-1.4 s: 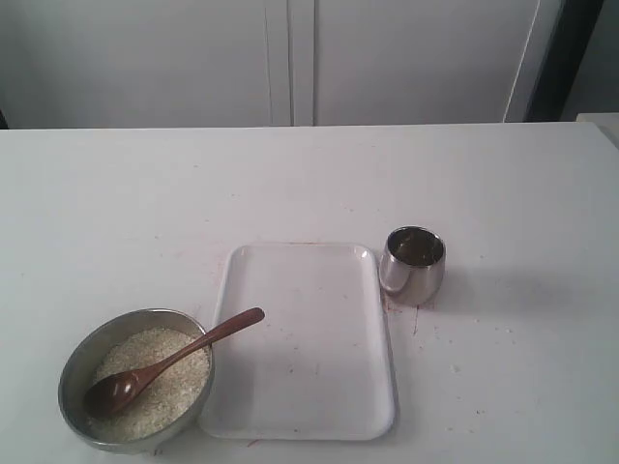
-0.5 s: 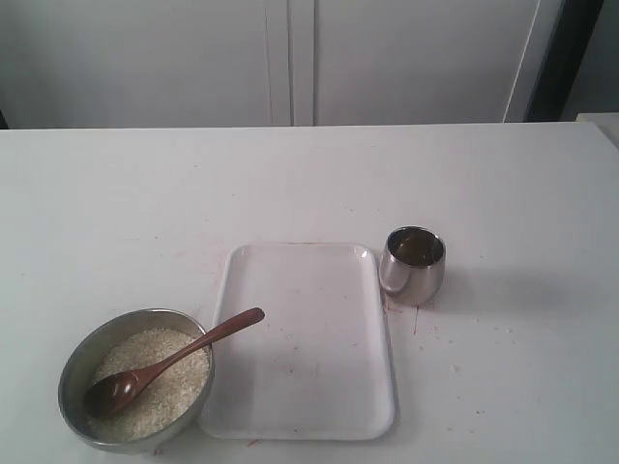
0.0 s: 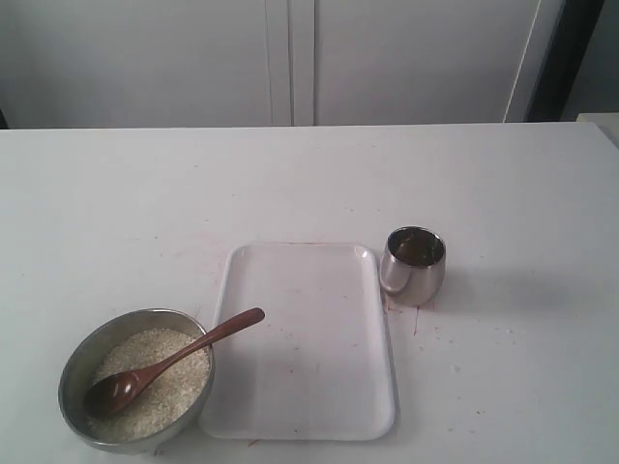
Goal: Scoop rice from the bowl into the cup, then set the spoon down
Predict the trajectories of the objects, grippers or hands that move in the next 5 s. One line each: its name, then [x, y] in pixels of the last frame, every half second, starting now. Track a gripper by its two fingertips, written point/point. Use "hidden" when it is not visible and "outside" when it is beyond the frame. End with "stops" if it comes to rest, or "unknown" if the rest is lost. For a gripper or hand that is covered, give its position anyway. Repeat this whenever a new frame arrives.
robot's right gripper: outside [468, 86]/[468, 86] [259, 307]/[259, 306] [212, 306]/[212, 305] [222, 351]/[212, 287] [235, 353]/[222, 293] [254, 344]/[238, 291] [251, 357]/[235, 306] [236, 369]/[226, 324] [243, 367]/[236, 338] [244, 362]/[240, 345]

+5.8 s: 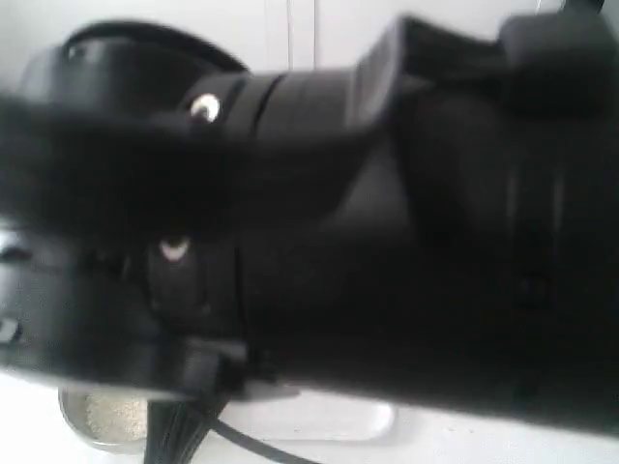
brown wooden spoon: hidden [222, 302] [196, 309] [184, 312] [191, 317] [193, 326] hidden hidden hidden hidden [224, 330]
robot's right gripper: [224, 331]/[233, 305] [294, 300]/[291, 280] [259, 293]/[253, 275] [246, 294]/[239, 277] [257, 306]/[251, 289] [258, 314]/[252, 297] [270, 330]/[265, 312] [254, 370]/[252, 349] [244, 389]/[249, 367] [247, 406]/[254, 384] [277, 336]/[286, 315]

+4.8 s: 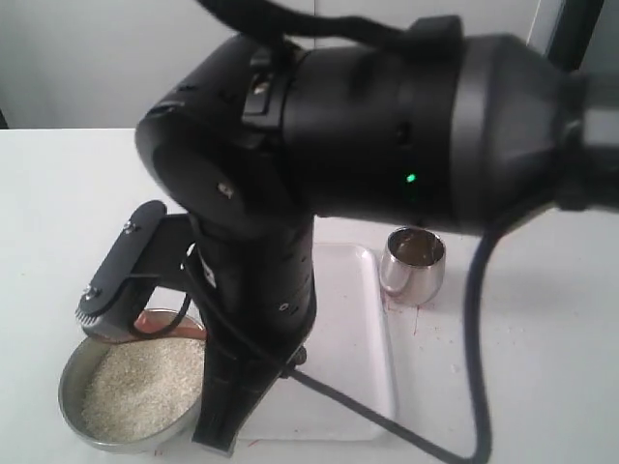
brown wooden spoon: [203, 335] [256, 323] [310, 310] [371, 286] [439, 254] [461, 244] [460, 237] [468, 225] [468, 223] [466, 224] [468, 214]
robot's right gripper: [262, 376]/[270, 353] [284, 308]/[295, 287] [379, 364]/[388, 339] [439, 404]/[451, 380] [509, 340]/[524, 323] [516, 311]/[527, 295] [531, 271]/[541, 255] [541, 266]/[549, 250] [546, 262]/[552, 245] [547, 255]/[552, 238] [546, 233]/[549, 216]

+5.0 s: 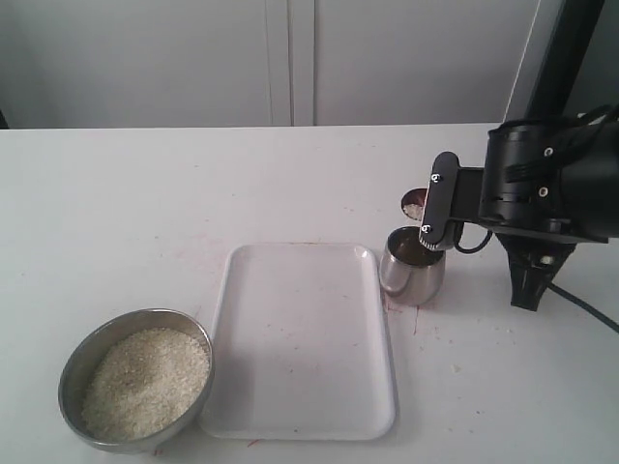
brown wooden spoon: [468, 214] [471, 226] [484, 227] [483, 224] [484, 214] [483, 211] [481, 210] [484, 220] [496, 247] [424, 314] [289, 250]
robot's right gripper: [546, 233]/[549, 216] [556, 248]/[559, 230] [570, 242]/[572, 224] [568, 224]/[568, 205] [569, 199]/[566, 180] [570, 177]/[565, 159] [553, 178]/[548, 160] [570, 177]/[565, 159] [568, 263]/[578, 246] [447, 408]/[471, 402] [292, 321]/[313, 319]

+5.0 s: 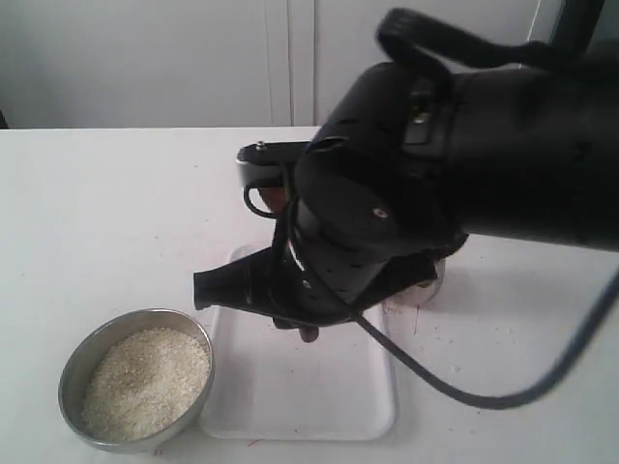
brown wooden spoon: [289, 250] [298, 295] [295, 313] [293, 328] [294, 333] [296, 339] stops
robot's right gripper: [292, 321]/[313, 319] [296, 350]/[315, 348] [275, 368]/[293, 368] [281, 376]/[299, 375] [295, 385]/[312, 383] [290, 383]/[309, 382] [287, 380]/[315, 378] [289, 350]/[323, 336] [373, 457]/[394, 438] outside [496, 363]/[503, 355]

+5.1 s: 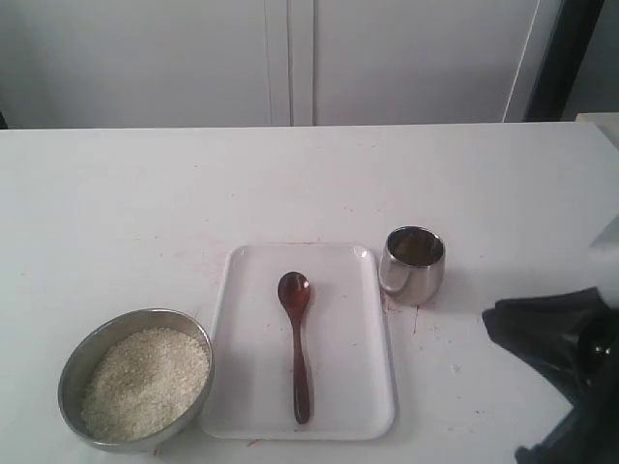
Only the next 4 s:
robot's right gripper: [493, 326]/[500, 320] outside outside outside outside outside outside stops

